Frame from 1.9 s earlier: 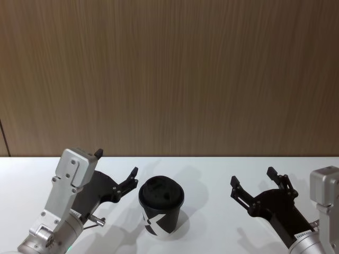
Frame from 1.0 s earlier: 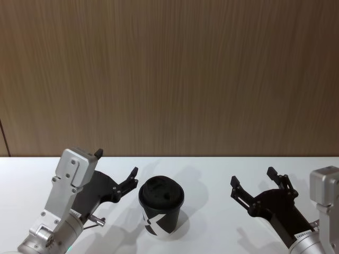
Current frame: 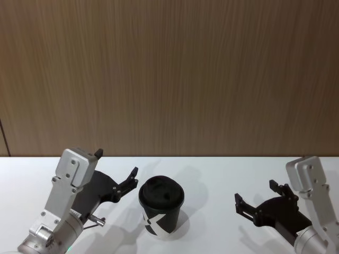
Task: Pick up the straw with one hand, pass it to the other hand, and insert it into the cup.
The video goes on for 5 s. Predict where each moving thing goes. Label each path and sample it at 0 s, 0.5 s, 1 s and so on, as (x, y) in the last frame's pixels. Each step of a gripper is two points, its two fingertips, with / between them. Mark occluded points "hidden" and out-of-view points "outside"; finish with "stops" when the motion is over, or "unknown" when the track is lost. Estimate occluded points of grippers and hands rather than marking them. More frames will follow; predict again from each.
robot's right gripper: (238, 196)/(272, 182) (252, 207)/(285, 194) (263, 213)/(297, 201) (268, 222)/(301, 211) (270, 229)/(303, 218) (268, 230)/(301, 220) (266, 230)/(299, 222) (268, 232)/(299, 225) (275, 233)/(294, 229) (284, 235)/(288, 234) (282, 237)/(283, 237)

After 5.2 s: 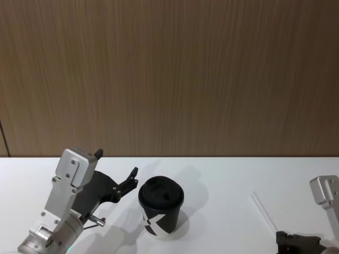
white straw: (274, 227) (270, 208) (245, 180) (220, 153) (195, 125) (149, 126) (135, 129) stops
robot's left gripper: (101, 150)/(135, 168) (101, 150)/(135, 168) (101, 150)/(135, 168) (101, 150)/(135, 168) (101, 150)/(135, 168) (101, 150)/(135, 168) (101, 150)/(135, 168) (99, 149)/(133, 166) (83, 132)/(119, 146) (67, 107)/(102, 116) (59, 99)/(91, 103)
robot's right gripper: (279, 236)/(280, 236) (273, 214)/(274, 213) (260, 181)/(261, 181) (235, 150)/(236, 150) (200, 136)/(200, 135) (154, 138)/(155, 138) (142, 141)/(143, 141) stops

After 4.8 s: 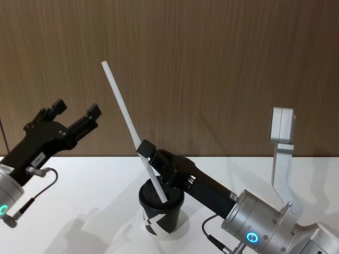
white straw: (135, 132) (135, 132) (135, 132) (135, 132) (135, 132) (135, 132) (134, 132) (134, 131) (133, 131) (127, 129) (122, 126)
robot's left gripper: (62, 100)/(95, 106) (60, 99)/(88, 100) (67, 102)/(88, 101) (84, 102)/(100, 99) (99, 95)/(110, 90) (113, 92)/(123, 84) (123, 92)/(130, 83) (123, 88)/(127, 84) (120, 86)/(120, 85) (117, 87)/(117, 86) (111, 84)/(111, 83)
robot's right gripper: (142, 144)/(143, 144) (142, 144)/(143, 144) (142, 144)/(143, 144) (142, 144)/(143, 144) (142, 144)/(143, 144) (142, 144)/(143, 144) (142, 144)/(143, 144) (142, 144)/(143, 144) (142, 144)/(143, 144) (139, 143)/(143, 142) (132, 143)/(145, 140)

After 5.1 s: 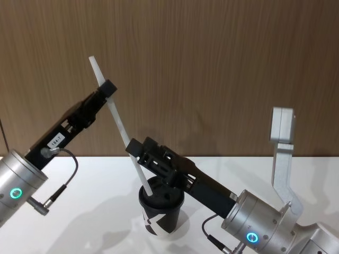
white straw: (121, 126) (123, 120) (125, 115) (129, 113) (137, 118) (145, 124) (151, 130) (157, 135) (160, 139) (162, 139) (164, 141)
robot's left gripper: (109, 82)/(110, 82) (110, 70)/(111, 71) (120, 70)/(122, 71) (127, 76)/(129, 76) (137, 83)/(139, 83) (144, 91)/(146, 91) (151, 97)/(153, 98) (157, 102)/(158, 102) (160, 105)/(161, 106) (161, 106)/(162, 107) (164, 108)/(166, 109)
robot's right gripper: (131, 143)/(146, 140) (135, 142)/(155, 139) (159, 142)/(182, 139) (171, 146)/(195, 144) (175, 147)/(199, 146) stops

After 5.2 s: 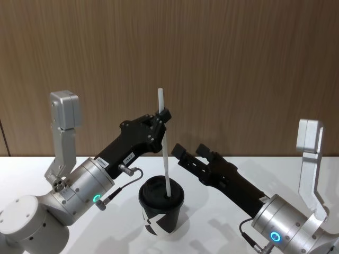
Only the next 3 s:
white straw: (165, 142) (165, 145) (168, 167) (172, 186) (176, 189) stops
robot's left gripper: (165, 109)/(167, 110) (166, 111)/(167, 112) (166, 115)/(167, 115) (165, 115)/(175, 119) (153, 110)/(177, 120) (135, 107)/(165, 122) (129, 113)/(159, 129)
robot's right gripper: (176, 147)/(200, 146) (176, 147)/(200, 146) (176, 147)/(200, 146) (176, 147)/(200, 146) (176, 147)/(200, 146) (177, 144)/(203, 138) (184, 151)/(214, 133)

